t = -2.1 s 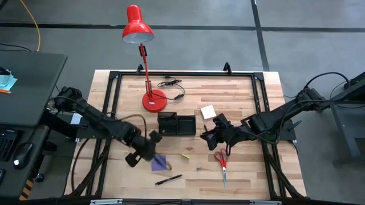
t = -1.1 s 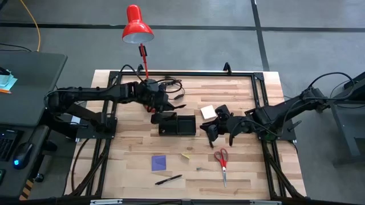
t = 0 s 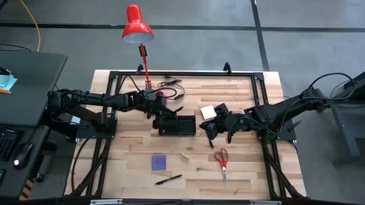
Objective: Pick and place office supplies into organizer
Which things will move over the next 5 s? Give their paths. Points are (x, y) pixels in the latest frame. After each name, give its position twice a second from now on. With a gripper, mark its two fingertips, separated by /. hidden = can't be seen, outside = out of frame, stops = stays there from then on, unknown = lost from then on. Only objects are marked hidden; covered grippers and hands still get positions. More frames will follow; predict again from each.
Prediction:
robot's left gripper: (172, 114)/(172, 114) (172, 113)/(172, 115) (172, 113)/(172, 116) (159, 130)/(159, 131) (154, 165)/(154, 166) (162, 179)/(161, 181) (163, 177)/(164, 185) (167, 174)/(168, 179) stops

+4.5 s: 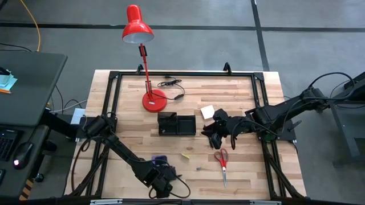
robot's left gripper: (169, 175)/(169, 180) (168, 174)/(168, 180) (165, 173)/(165, 179) (164, 174)/(165, 178) (164, 177)/(164, 178) (162, 179)/(162, 179) (163, 177)/(163, 177) (160, 174)/(160, 174) (160, 164)/(160, 164) (157, 155)/(157, 155) (156, 138)/(156, 138)

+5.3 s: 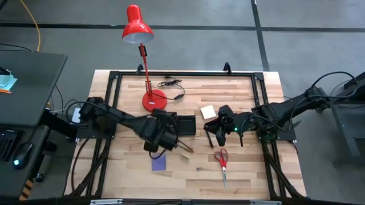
robot's left gripper: (158, 128)/(158, 128) (160, 115)/(160, 115) (161, 108)/(161, 108) (161, 106)/(161, 106) (162, 104)/(162, 104) (159, 107)/(159, 107) (153, 107)/(153, 107) (153, 109)/(153, 109) (155, 109)/(153, 110) (156, 109)/(154, 111) (157, 111)/(156, 113)
robot's right gripper: (204, 128)/(205, 125) (206, 125)/(207, 122) (212, 119)/(214, 116) (213, 116)/(215, 113) (214, 113)/(215, 110) (214, 112)/(216, 108) stops

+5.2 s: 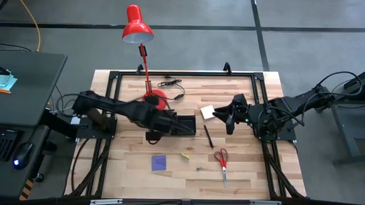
robot's left gripper: (157, 117)/(157, 118) (155, 137)/(155, 137) (151, 147)/(151, 148) (148, 155)/(148, 155) (144, 159)/(144, 160) stops
robot's right gripper: (213, 114)/(214, 111) (214, 130)/(216, 127) (211, 134)/(214, 132) (206, 140)/(212, 136) (206, 139)/(212, 136) (207, 136)/(212, 134) (206, 134)/(211, 132) (208, 134)/(213, 131) stops

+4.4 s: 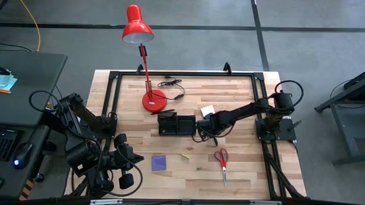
black pen: (213, 134) (213, 134) (213, 134) (214, 133) (213, 129) (200, 118) (190, 106) (194, 99) (199, 93) (214, 81) (205, 81)
robot's left gripper: (144, 158)/(144, 159) (144, 158)/(144, 159) (144, 158)/(144, 159) (144, 158)/(144, 159) (144, 158)/(144, 158) (147, 146)/(147, 147) (156, 131)/(160, 141) (167, 131)/(170, 143) (166, 110)/(172, 119) (182, 83)/(188, 92) (188, 85)/(195, 95)
robot's right gripper: (211, 133)/(214, 131) (211, 133)/(214, 131) (211, 133)/(214, 131) (212, 132)/(213, 132) (212, 129)/(213, 129) (200, 115)/(201, 114) (180, 107)/(180, 106) (177, 112)/(177, 112) (192, 102)/(192, 102) (218, 77)/(217, 77) (208, 77)/(207, 76)

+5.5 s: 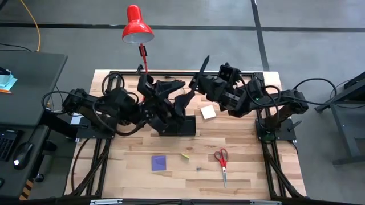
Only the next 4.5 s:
black pen: (197, 81) (195, 81) (194, 81) (193, 82) (193, 83) (193, 84) (194, 85) (193, 84) (186, 72) (157, 59)
robot's left gripper: (186, 85)/(195, 94) (189, 90)/(195, 97) (189, 94)/(195, 99) (188, 96)/(194, 101) (189, 99)/(195, 103) (193, 103)/(195, 105) (193, 103)/(194, 104) (190, 99)/(190, 99) (185, 87)/(185, 88) (160, 61)/(160, 61)
robot's right gripper: (200, 77)/(199, 77) (197, 74)/(197, 74) (197, 76)/(197, 76) (197, 78)/(197, 78) (196, 79)/(196, 79) (195, 80)/(195, 80) (196, 80)/(195, 80) (195, 82)/(192, 81) (196, 80)/(188, 77) (185, 84)/(184, 80)

